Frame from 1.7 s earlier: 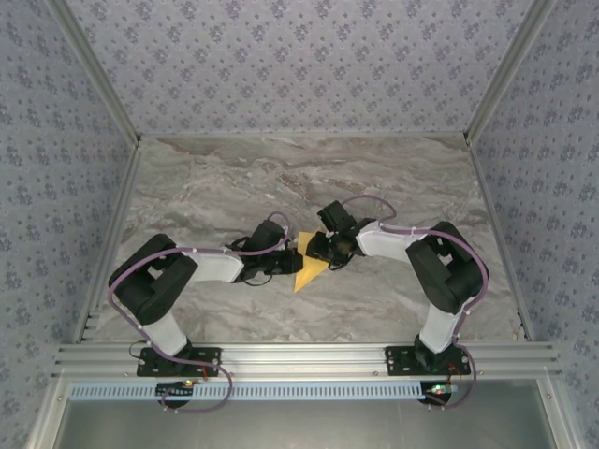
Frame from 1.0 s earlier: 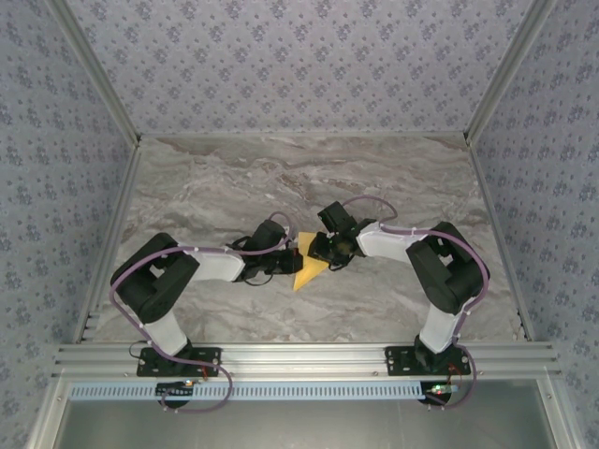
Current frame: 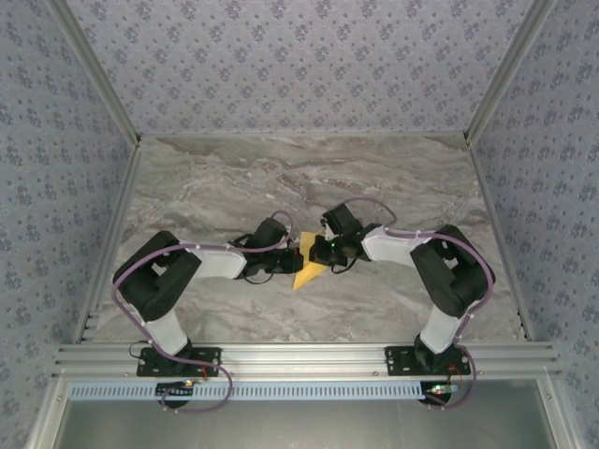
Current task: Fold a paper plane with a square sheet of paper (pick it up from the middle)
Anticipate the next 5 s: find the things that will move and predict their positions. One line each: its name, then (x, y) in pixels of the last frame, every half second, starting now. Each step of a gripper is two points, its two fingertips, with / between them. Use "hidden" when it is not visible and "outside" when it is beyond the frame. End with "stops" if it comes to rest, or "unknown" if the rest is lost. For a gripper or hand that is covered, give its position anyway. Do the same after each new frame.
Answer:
yellow paper sheet: (313, 255) (313, 255) (313, 255) (313, 255) (313, 255) (313, 255) (313, 255) (313, 255) (314, 254) (319, 245) (322, 240)
robot's right gripper: (311, 259)/(311, 259) (312, 260)/(312, 260) (312, 260)/(312, 260) (312, 260)/(312, 260) (312, 260)/(312, 260) (311, 253)/(311, 253) (318, 248)/(318, 248) (326, 226)/(326, 226) (311, 251)/(311, 251) (330, 221)/(330, 221) (334, 224)/(335, 224)

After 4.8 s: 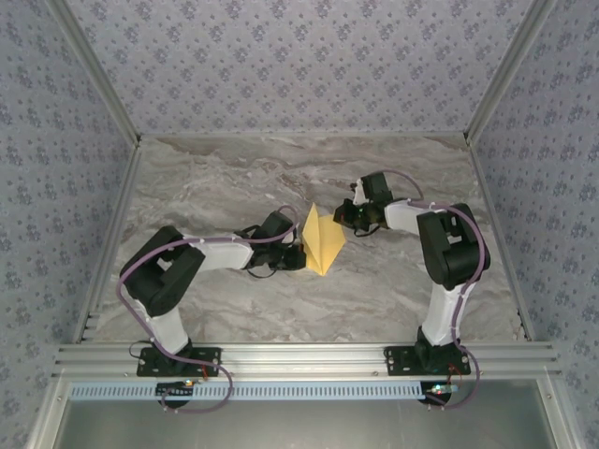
yellow paper sheet: (322, 240) (323, 240) (320, 249) (315, 262) stops
robot's left gripper: (303, 263)/(304, 263) (299, 251)/(307, 251) (291, 253)/(301, 252) (293, 267)/(306, 267) (302, 268)/(316, 271) (308, 270)/(319, 274) (308, 273)/(318, 277) (310, 273)/(317, 276) (314, 270)/(317, 271) stops
robot's right gripper: (334, 219)/(334, 219) (336, 230)/(337, 231) (332, 243)/(333, 243) (335, 257)/(339, 259) (333, 257)/(338, 259) (334, 259)/(337, 260) (328, 261)/(330, 262) (324, 257)/(326, 259) (324, 258)/(328, 260) stops

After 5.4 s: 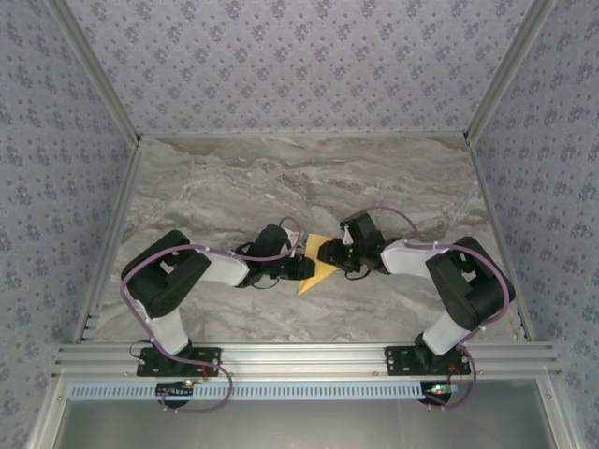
robot's left gripper: (313, 270)/(317, 270) (309, 269)/(311, 269) (308, 269)/(311, 268) (309, 268)/(313, 268) (303, 262)/(309, 261) (307, 266)/(310, 266) (309, 265)/(312, 265) (306, 266)/(309, 265) stops

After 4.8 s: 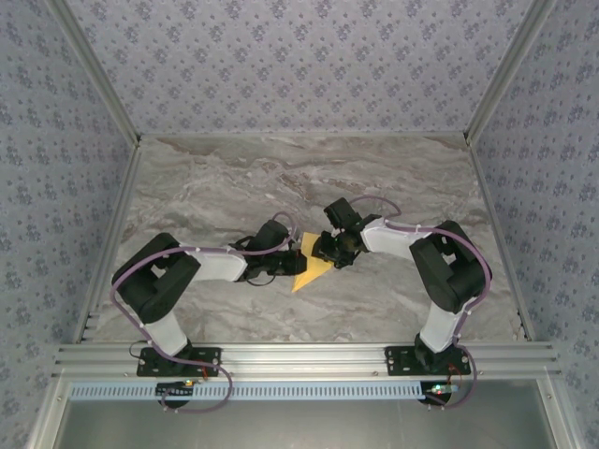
robot's right gripper: (317, 258)/(327, 261) (317, 257)/(327, 260) (319, 250)/(320, 250) (311, 256)/(311, 256) (312, 257)/(312, 257) (312, 257)/(312, 257) (313, 257)/(313, 257) (312, 261)/(312, 261) (318, 256)/(318, 256) (314, 252)/(314, 252) (314, 252)/(314, 252)

